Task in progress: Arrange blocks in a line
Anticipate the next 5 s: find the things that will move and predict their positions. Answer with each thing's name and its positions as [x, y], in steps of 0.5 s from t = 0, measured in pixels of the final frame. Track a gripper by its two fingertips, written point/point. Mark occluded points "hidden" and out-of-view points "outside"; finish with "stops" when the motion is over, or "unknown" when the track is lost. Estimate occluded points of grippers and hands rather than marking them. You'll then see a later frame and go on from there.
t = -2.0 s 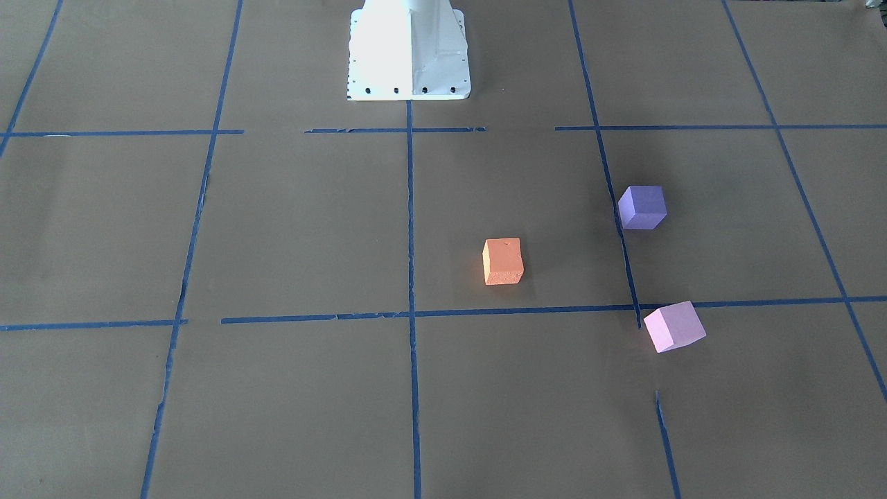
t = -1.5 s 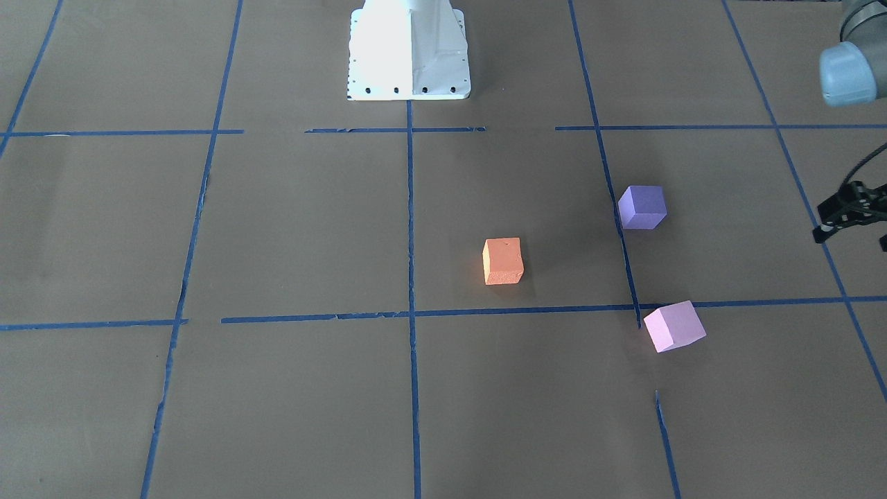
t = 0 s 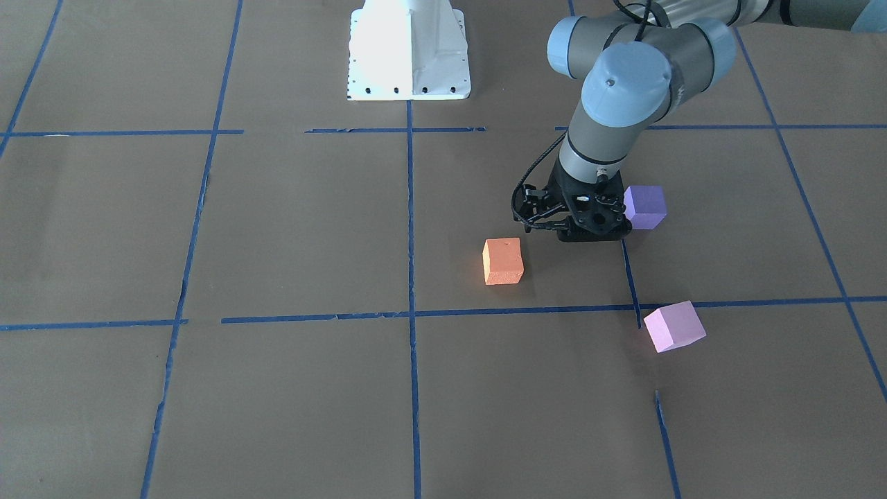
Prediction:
orange block: [503, 261] [503, 261] [503, 261] [503, 261] [503, 261] [514, 256] [540, 245] [566, 235] [608, 238] [633, 247] [644, 256]
robot's left gripper: [579, 226]/[525, 227] [538, 237]/[488, 241] [523, 241]/[475, 244] [520, 249]/[472, 253] [520, 258]/[473, 261] [516, 259]/[474, 261] [517, 241]/[487, 243] [559, 220]/[528, 223] [625, 234]/[596, 234] [647, 243]/[620, 243] [658, 252]/[632, 252]

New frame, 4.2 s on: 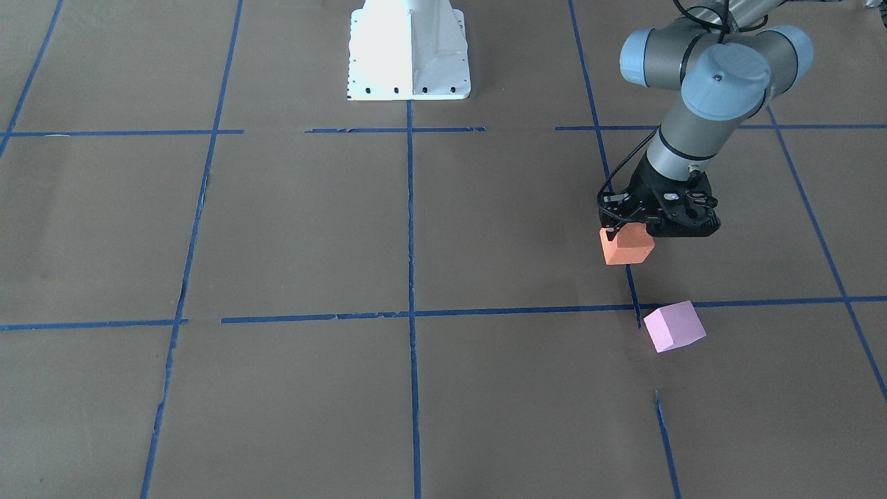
orange block: [626, 241] [637, 250] [648, 260] [656, 267] [658, 269] stops
robot's left gripper: [636, 238]/[608, 238] [653, 245]/[626, 245] [661, 258]/[635, 258] [666, 266]/[640, 266] [686, 267]/[638, 265] [713, 278]/[661, 276] [786, 266]/[725, 258] outside/[854, 243] outside outside outside

